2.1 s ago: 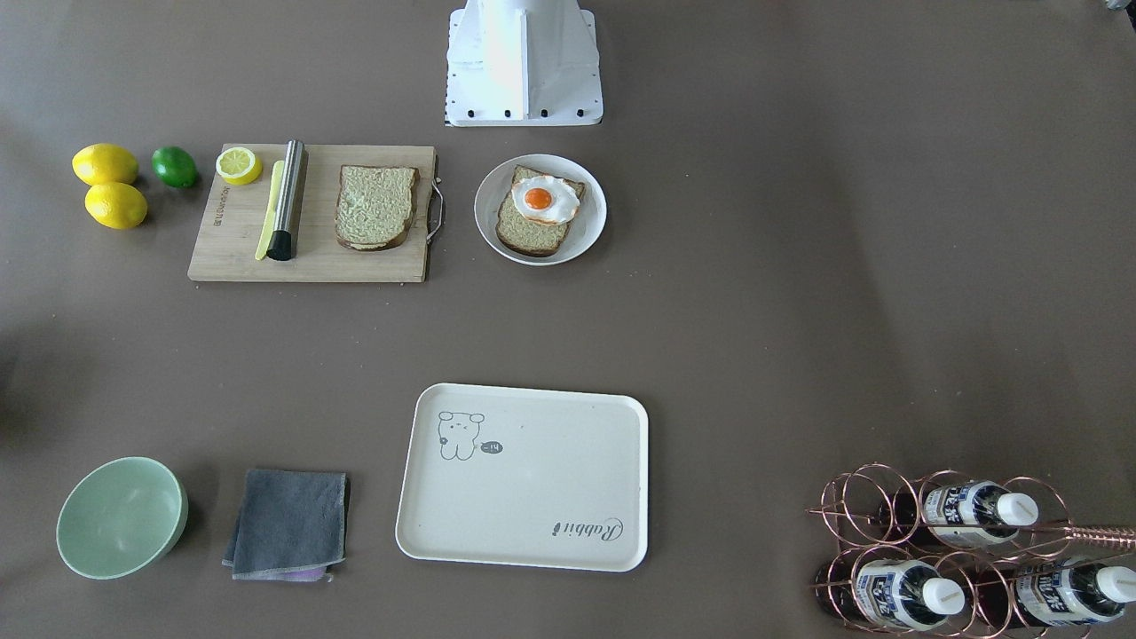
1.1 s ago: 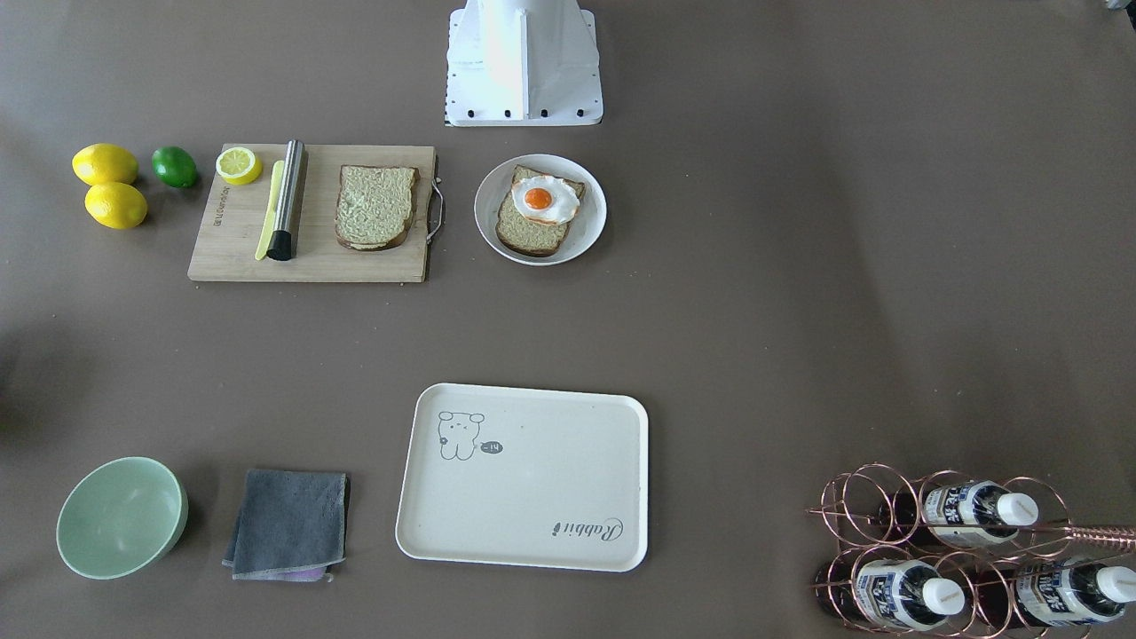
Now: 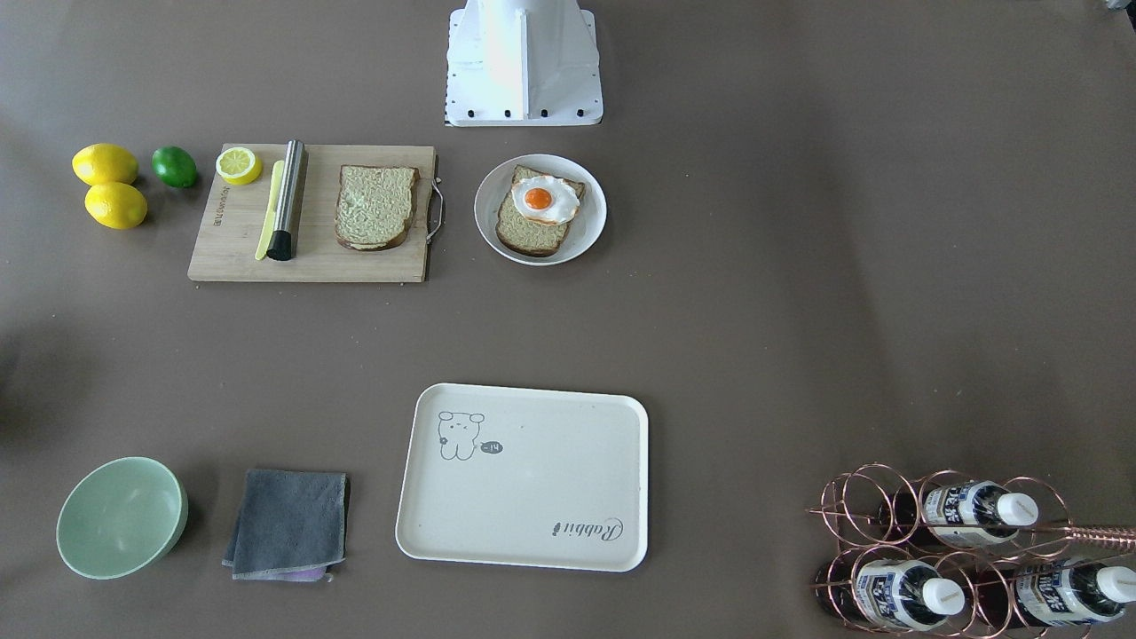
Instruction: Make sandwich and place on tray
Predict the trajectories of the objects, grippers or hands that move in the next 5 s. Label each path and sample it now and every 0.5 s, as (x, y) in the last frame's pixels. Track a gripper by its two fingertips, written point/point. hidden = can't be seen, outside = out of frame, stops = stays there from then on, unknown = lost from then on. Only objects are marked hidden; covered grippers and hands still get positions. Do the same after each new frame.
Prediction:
robot's left gripper: outside outside outside outside outside outside outside (1099, 299)/(1030, 284) (941, 285)/(878, 275) (768, 276)/(707, 269) (704, 267)/(643, 259)
robot's right gripper: outside outside outside outside outside outside (41, 328)/outside (195, 301)/(113, 321) (303, 267)/(232, 276) (323, 234)/(263, 242) (334, 190)/(280, 195)

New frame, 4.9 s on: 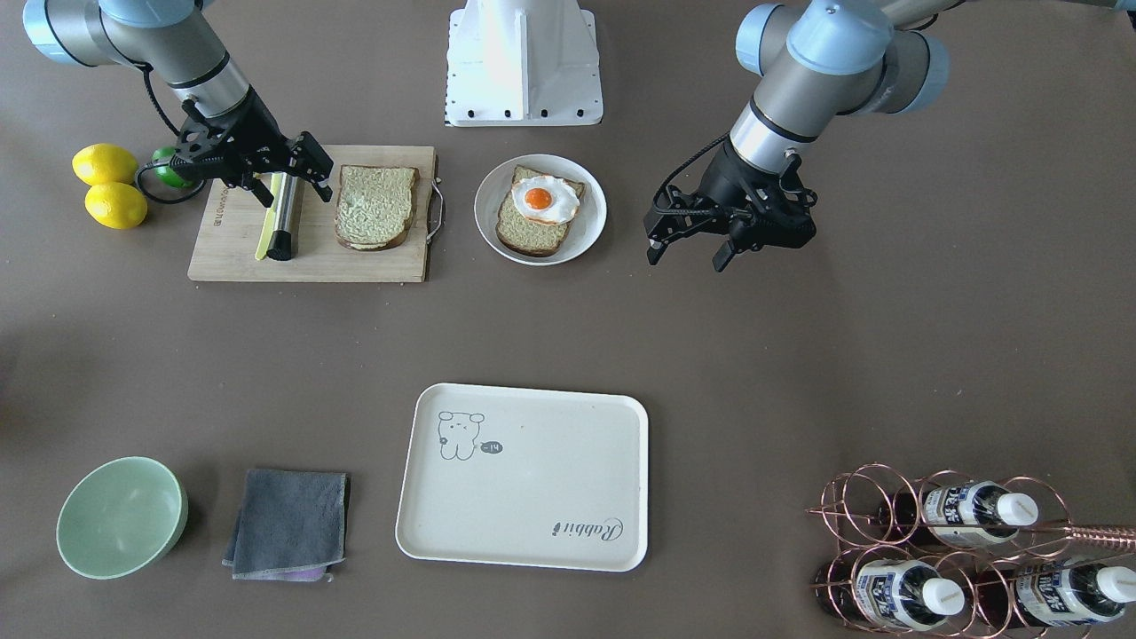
plain bread slice: (376, 206) (376, 206) (376, 206) (376, 206) (385, 203) (408, 194) (431, 184) (459, 184) (490, 189) (520, 193) (533, 198)
robot's left gripper: (715, 269)/(654, 261) (690, 264)/(629, 255) stops
robot's right gripper: (327, 202)/(273, 208) (348, 176)/(297, 182) (363, 176)/(328, 181) (372, 181)/(341, 184) (365, 182)/(344, 184) (365, 174)/(359, 175) (389, 153)/(383, 154) (460, 145)/(457, 146) (504, 155)/(501, 155) (512, 157)/(509, 157) (516, 161)/(513, 161)

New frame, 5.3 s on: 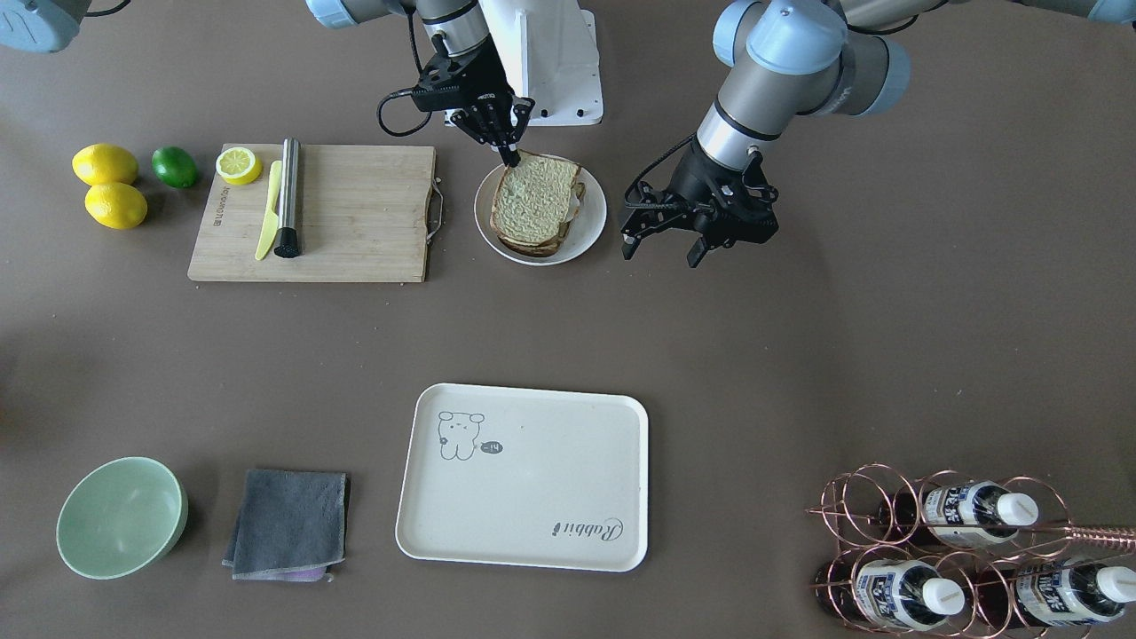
plain bread slice: (534, 201) (534, 201) (534, 201) (534, 201) (534, 201) (534, 201) (534, 201) (537, 212) (541, 231) (531, 299) (513, 397)
white round plate: (540, 209) (540, 209) (540, 209) (540, 209) (540, 209) (540, 209) (540, 209) (544, 222) (550, 241) (543, 309) (529, 405)
bread slice with fried egg: (540, 209) (540, 209) (540, 209) (540, 209) (540, 209) (540, 209) (540, 209) (544, 222) (550, 241) (543, 311) (527, 409)
robot's left gripper: (687, 265)/(627, 256) (688, 266)/(627, 257) (685, 262)/(625, 253) (663, 243)/(605, 235) (640, 220)/(587, 213) (624, 227)/(588, 220) (606, 220)/(590, 217) (595, 215)/(593, 215) (605, 231)/(603, 231) (616, 295)/(614, 294) (606, 407)/(603, 407)
robot's right gripper: (515, 164)/(513, 164) (524, 169)/(493, 173) (482, 221)/(423, 227) (303, 311)/(226, 320) (64, 357)/outside outside outside outside stops

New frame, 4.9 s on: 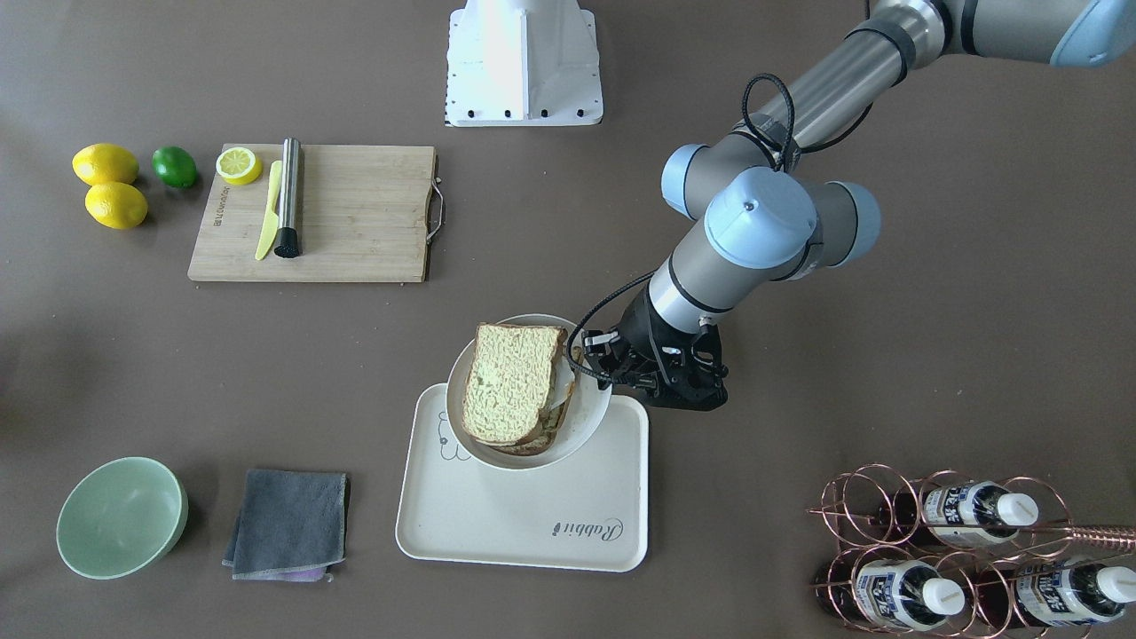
plain bread slice: (513, 383) (512, 431) (507, 469) (488, 464) stops
white round plate: (529, 390) (528, 439) (523, 477) (504, 467) stops
bread slice with fried egg: (527, 396) (526, 443) (520, 479) (499, 469) stops
robot's left gripper: (605, 379)/(603, 379) (611, 455)/(609, 455) (586, 456)/(583, 456) (611, 455)/(568, 452) (716, 379)/(645, 376) (898, 288)/(823, 284) outside/(1088, 265) outside outside outside outside

